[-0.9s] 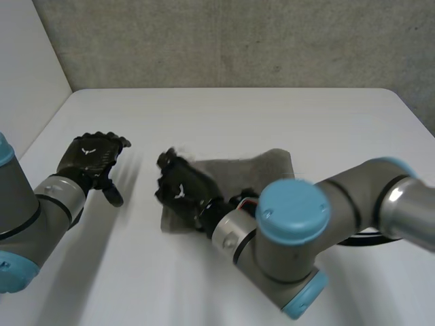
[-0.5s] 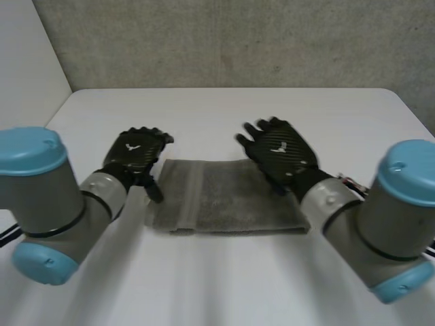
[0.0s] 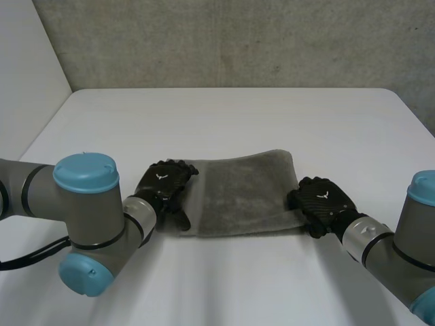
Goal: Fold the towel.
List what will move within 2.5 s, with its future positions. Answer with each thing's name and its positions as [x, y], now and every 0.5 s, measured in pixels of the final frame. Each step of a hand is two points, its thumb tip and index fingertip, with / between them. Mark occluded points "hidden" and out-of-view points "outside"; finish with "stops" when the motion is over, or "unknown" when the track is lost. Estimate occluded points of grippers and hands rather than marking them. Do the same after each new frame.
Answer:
gray towel: [231, 194] [256, 200] [224, 207] [224, 207] [222, 210] [222, 212]
left robot hand: [186, 227]/[197, 173] [179, 215]/[192, 154] [135, 186]/[134, 128] [186, 207]/[196, 146] [183, 191]/[192, 126] [182, 181]/[190, 114]
right robot hand: [305, 226]/[290, 204] [336, 191]/[322, 170] [185, 216]/[164, 187] [258, 212]/[241, 149] [276, 182]/[261, 114] [286, 164]/[273, 93]

